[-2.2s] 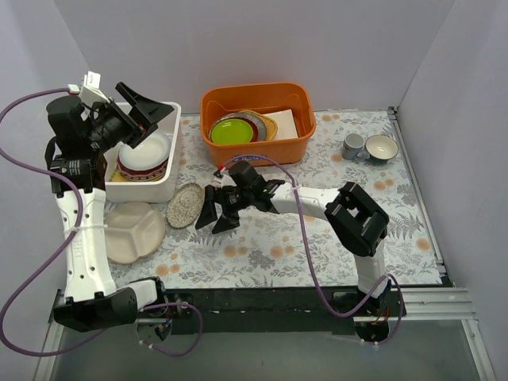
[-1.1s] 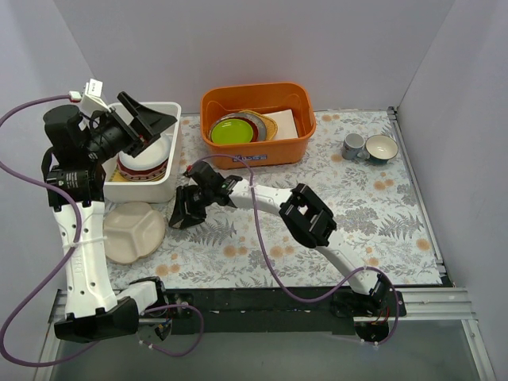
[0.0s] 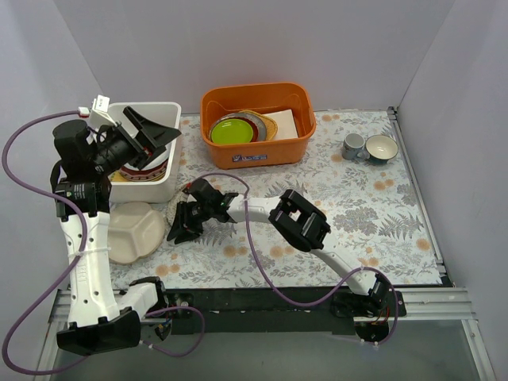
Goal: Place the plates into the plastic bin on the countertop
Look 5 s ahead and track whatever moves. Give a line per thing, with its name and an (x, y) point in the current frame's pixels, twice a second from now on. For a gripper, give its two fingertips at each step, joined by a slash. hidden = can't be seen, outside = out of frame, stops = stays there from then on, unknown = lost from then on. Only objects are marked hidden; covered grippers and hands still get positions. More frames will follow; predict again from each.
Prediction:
cream divided plate: (133, 233) (133, 233) (133, 233) (133, 233) (133, 233) (133, 233) (141, 236) (162, 244) (196, 246) (203, 246) (203, 246)
robot's left gripper: (165, 146)/(179, 130) (167, 149)/(180, 133) (168, 150)/(181, 135) (169, 153)/(182, 137) (169, 153)/(182, 138) (169, 155)/(182, 139) (170, 157)/(183, 141) (171, 159)/(183, 142) (172, 160)/(184, 144) stops
robot's right gripper: (168, 239)/(175, 243) (165, 236)/(172, 239) (151, 224)/(159, 228) (163, 235)/(172, 237) (161, 233)/(170, 236) (163, 234)/(166, 235) (169, 234)/(170, 234) (195, 238)/(195, 238) (228, 235)/(229, 235) (234, 232)/(242, 232) (230, 237)/(234, 236)

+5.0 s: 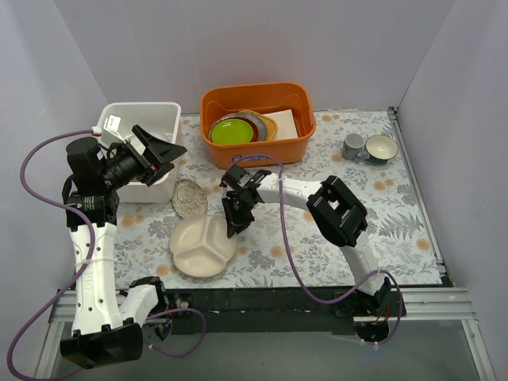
cream divided plate: (203, 246) (209, 245) (241, 237) (236, 195) (225, 184) (223, 185) (219, 188) (214, 191) (209, 179) (203, 157) (185, 135)
robot's left gripper: (173, 164)/(185, 148) (173, 165)/(186, 149) (173, 168)/(186, 151) (178, 183)/(190, 165) (184, 193)/(196, 175) (193, 187)/(196, 183) (195, 186)/(197, 183) (192, 189)/(194, 186) (189, 179)/(191, 175) (185, 155)/(188, 151) (166, 134)/(168, 129)
robot's right gripper: (230, 237)/(233, 237) (238, 237)/(238, 237) (270, 230)/(270, 230) (266, 190)/(266, 190) (257, 184)/(257, 184) (252, 187)/(252, 187) (240, 186)/(255, 189) (250, 181)/(270, 183) (263, 190)/(283, 192) (269, 203)/(288, 205) (277, 219)/(296, 221)

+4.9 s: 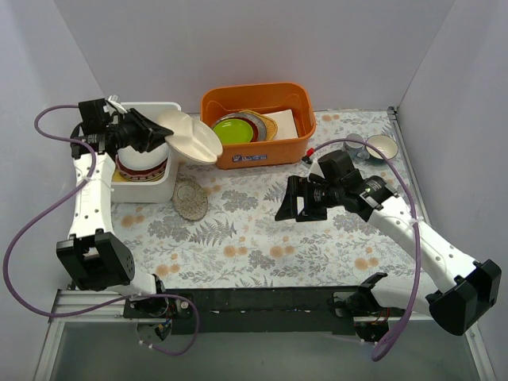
cream divided plate: (189, 137) (156, 121) (135, 125) (133, 126) (137, 128) (140, 136) (142, 143) stops
robot's left gripper: (169, 135)/(171, 131) (138, 124)/(139, 119) (118, 129)/(119, 124) (115, 128)/(115, 123) (121, 128)/(121, 123) (132, 146)/(132, 142) (139, 162)/(141, 145) (137, 166)/(142, 140) (135, 164)/(140, 137) (150, 150)/(158, 126) (156, 169)/(166, 146)
robot's right gripper: (276, 217)/(295, 219) (280, 226)/(299, 227) (283, 232)/(303, 233) (283, 235)/(302, 235) (283, 238)/(302, 238) (283, 239)/(302, 240) (282, 240)/(301, 241) (282, 241)/(301, 243) (281, 241)/(300, 243) (268, 227)/(286, 228) (246, 219)/(260, 220)

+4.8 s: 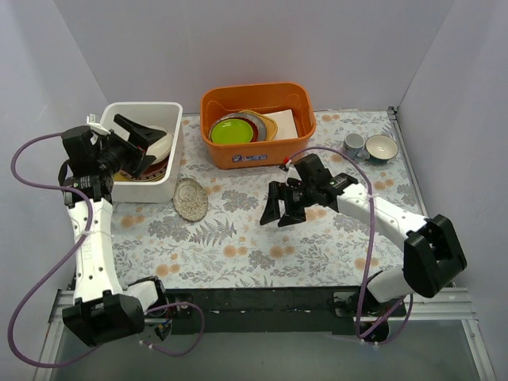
speckled oval plate: (190, 199) (190, 199) (190, 199) (190, 199) (190, 199) (190, 197) (198, 208) (221, 216) (250, 219) (268, 222) (270, 224)
robot's left gripper: (154, 156)/(164, 132) (158, 176)/(168, 152) (159, 173)/(169, 149) (159, 168)/(169, 145) (161, 168)/(170, 145) (161, 169)/(171, 145) (163, 173)/(174, 151) (170, 193)/(184, 172) (177, 202)/(195, 182) (199, 196)/(226, 184) (229, 219)/(255, 209)
robot's right gripper: (260, 223)/(277, 225) (233, 214)/(245, 216) (206, 215)/(216, 216) (207, 214)/(213, 215) (202, 212)/(207, 213) (204, 212)/(204, 212) (217, 213)/(217, 213) (252, 218)/(252, 218) (285, 223)/(285, 223) (293, 227)/(293, 227) (294, 221)/(294, 221)

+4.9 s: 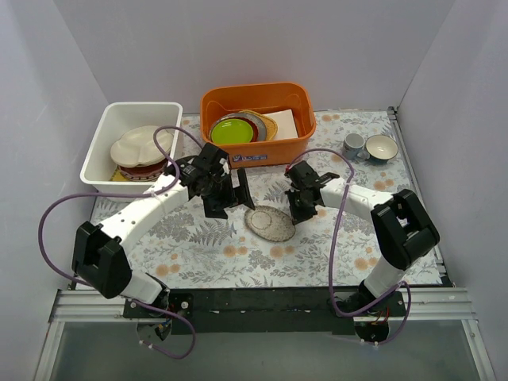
speckled oval plate: (270, 224) (270, 225) (270, 225) (269, 226) (268, 229) (267, 229) (252, 199) (221, 151) (188, 139) (162, 133) (152, 137)
robot's left gripper: (227, 216)/(253, 207) (240, 225)/(259, 218) (244, 231)/(257, 226) (249, 231)/(252, 230) (251, 229)/(253, 229) (245, 230)/(246, 230) (241, 202)/(242, 201) (200, 158)/(201, 157) (165, 145)/(166, 144) (143, 145)/(144, 144) (138, 153)/(139, 151)
robot's right gripper: (295, 222)/(295, 222) (294, 219)/(294, 219) (293, 220)/(293, 220) (294, 220)/(294, 220) (286, 225)/(305, 222) (285, 215)/(308, 212) (289, 214)/(313, 211) (291, 221)/(315, 218) (295, 229)/(318, 227) (296, 235)/(320, 234) (296, 235)/(319, 234)

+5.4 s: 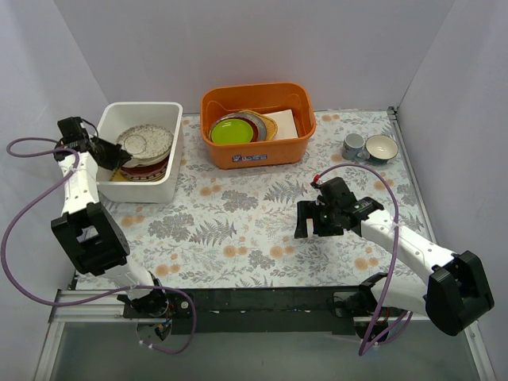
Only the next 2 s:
robot's left gripper: (130, 157)/(130, 155) (128, 164)/(130, 158) (130, 175)/(137, 150) (155, 157)/(172, 136) (197, 180)/(224, 171)

